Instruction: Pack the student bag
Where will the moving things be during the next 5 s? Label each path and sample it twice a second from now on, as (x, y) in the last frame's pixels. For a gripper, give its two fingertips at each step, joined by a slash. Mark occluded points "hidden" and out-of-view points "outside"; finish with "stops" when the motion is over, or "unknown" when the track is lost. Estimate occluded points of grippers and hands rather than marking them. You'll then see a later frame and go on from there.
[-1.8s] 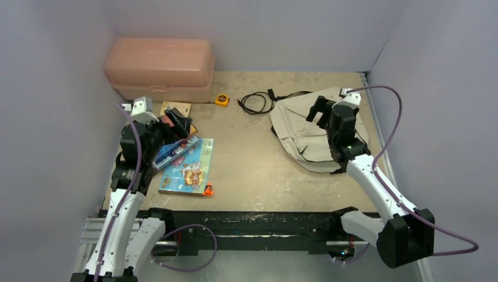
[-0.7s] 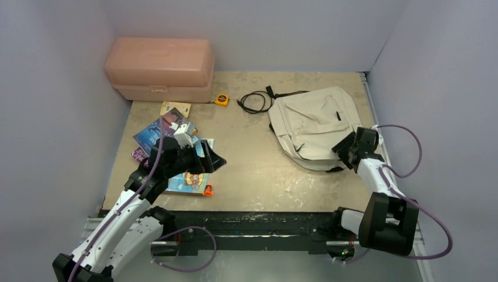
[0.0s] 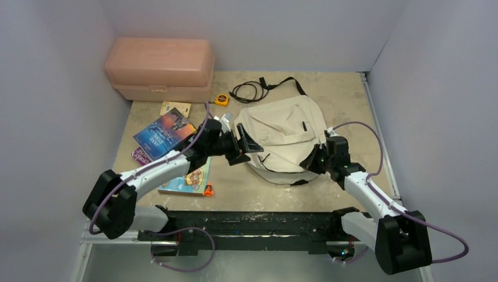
robot's left gripper: (250, 158)/(262, 149) (247, 156)/(256, 149) (250, 164)/(254, 162) (253, 164)/(253, 164) (256, 163)/(257, 163) (256, 157)/(256, 157) (258, 154)/(258, 154) (257, 155)/(257, 155) (252, 164)/(263, 154) (257, 162)/(260, 159) (258, 157)/(259, 156)
robot's right gripper: (300, 164)/(300, 164) (297, 166)/(297, 166) (297, 167)/(297, 167) (293, 162)/(300, 163) (285, 150)/(304, 151) (289, 153)/(308, 157) (259, 157)/(269, 159) (262, 160)/(266, 161) (265, 154)/(265, 154) stops

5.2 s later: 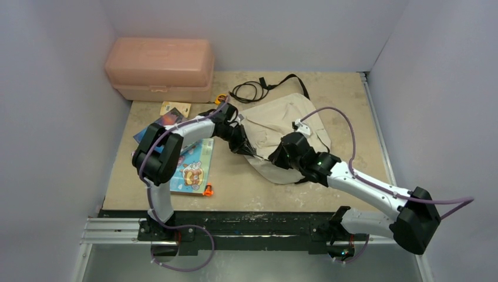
robot's left gripper: (255, 155)/(255, 154) (252, 154)/(252, 154) (249, 155)/(251, 154) (242, 154)/(258, 159) (252, 153)/(272, 161) (249, 163)/(269, 167) (243, 166)/(262, 169) (238, 170)/(258, 173) (244, 171)/(263, 175) (257, 158)/(275, 169) (271, 166)/(274, 168)
robot's right gripper: (270, 157)/(270, 157) (286, 161)/(286, 161) (287, 162)/(287, 162) (284, 158)/(284, 158) (285, 157)/(285, 157) (278, 160)/(288, 159) (271, 158)/(283, 154) (268, 160)/(277, 157) (276, 158)/(276, 158) stops

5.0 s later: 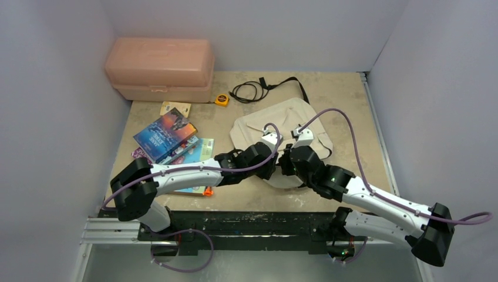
beige backpack: (281, 143) (278, 146) (274, 150) (274, 151) (273, 151) (269, 152) (267, 154) (266, 157) (265, 158) stops
robot's left gripper: (270, 166)/(274, 168) (266, 168)/(267, 169) (256, 169)/(257, 170) (262, 163)/(276, 170) (279, 161)/(292, 169) (278, 166)/(279, 166) (264, 164)/(265, 165) (273, 167)/(283, 177) (289, 162)/(299, 170) (291, 170)/(292, 171) (292, 178)/(292, 178)
robot's right gripper: (280, 159)/(280, 159) (287, 157)/(287, 157) (307, 154)/(307, 154) (299, 152)/(299, 152) (297, 153)/(297, 153) (298, 152)/(298, 152) (312, 144)/(312, 144) (308, 147)/(308, 147) (305, 150)/(305, 150) stops

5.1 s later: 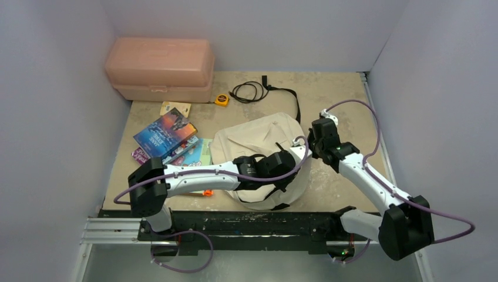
beige backpack: (261, 160) (258, 159) (258, 157) (258, 158) (260, 157) (260, 157) (260, 157) (287, 148) (299, 142) stops
coiled black cable: (248, 92) (248, 92) (248, 92) (248, 92) (248, 92) (248, 92) (248, 92) (259, 91) (264, 90) stops
robot's left gripper: (291, 180)/(292, 181) (288, 178)/(289, 179) (281, 154)/(281, 155) (280, 154)/(280, 155) (281, 158)/(282, 158) (238, 170)/(260, 175) (232, 182)/(255, 183) (260, 155)/(282, 157) (249, 138)/(271, 141) (195, 176)/(218, 170) (183, 197)/(193, 176)
robot's right gripper: (304, 148)/(304, 148) (301, 144)/(301, 144) (301, 135)/(301, 135) (300, 137)/(300, 137) (303, 132)/(315, 134) (295, 147)/(315, 151) (298, 166)/(311, 170) (308, 168)/(312, 172) (307, 147)/(324, 156) (289, 143)/(311, 144) (258, 163)/(279, 158)

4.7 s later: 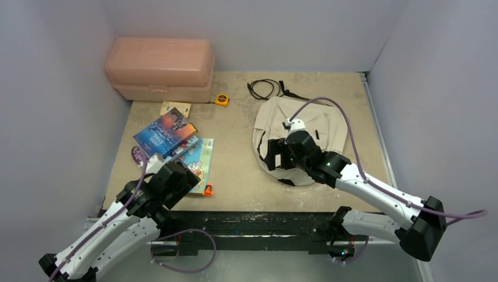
light blue cartoon bear book: (187, 166) (187, 165) (188, 160) (187, 159) (189, 161) (194, 156) (211, 136) (233, 151) (242, 166) (241, 180) (237, 188)
robot's left gripper: (181, 196)/(199, 179) (184, 200)/(191, 182) (193, 188)/(194, 184) (186, 180)/(186, 179) (180, 173)/(180, 172) (187, 158)/(187, 157) (211, 140)/(212, 140) (225, 152)/(225, 152) (226, 164)/(226, 164) (223, 167)/(223, 168) (222, 168)/(224, 174)
robot's right gripper: (266, 159)/(286, 155) (259, 162)/(279, 157) (259, 161)/(279, 156) (251, 166)/(271, 157) (224, 177)/(233, 154) (210, 178)/(215, 154) (229, 165)/(239, 139) (240, 157)/(251, 134) (246, 155)/(257, 131) (246, 170)/(246, 157) (248, 174)/(248, 174)

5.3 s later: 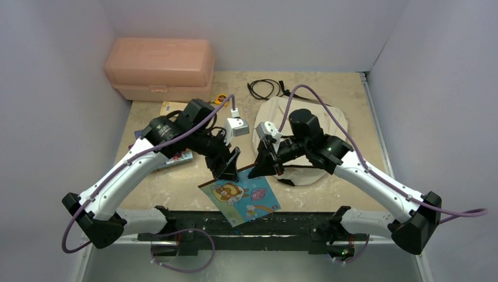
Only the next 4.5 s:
beige backpack: (300, 140) (300, 140) (300, 140) (300, 140) (300, 140) (300, 140) (299, 141) (291, 144) (286, 143) (281, 141)
light blue cartoon bear book: (240, 194) (230, 185) (204, 156) (201, 153) (203, 156) (203, 158) (204, 157) (210, 154) (228, 153) (248, 153)
robot's left gripper: (234, 165)/(239, 179) (227, 171)/(228, 171) (194, 145)/(195, 145) (188, 145)/(189, 145) (190, 150)/(191, 150) (191, 151)/(192, 151) (191, 152)/(192, 152) (199, 148)/(200, 148) (223, 130)/(223, 130) (236, 142)/(236, 141)
robot's right gripper: (248, 176)/(248, 176) (247, 165)/(253, 145) (269, 152)/(287, 139) (266, 168)/(279, 152) (267, 160)/(277, 150) (272, 154)/(281, 147) (285, 161)/(295, 152) (280, 140)/(280, 140) (271, 132)/(271, 132) (270, 124)/(270, 124)

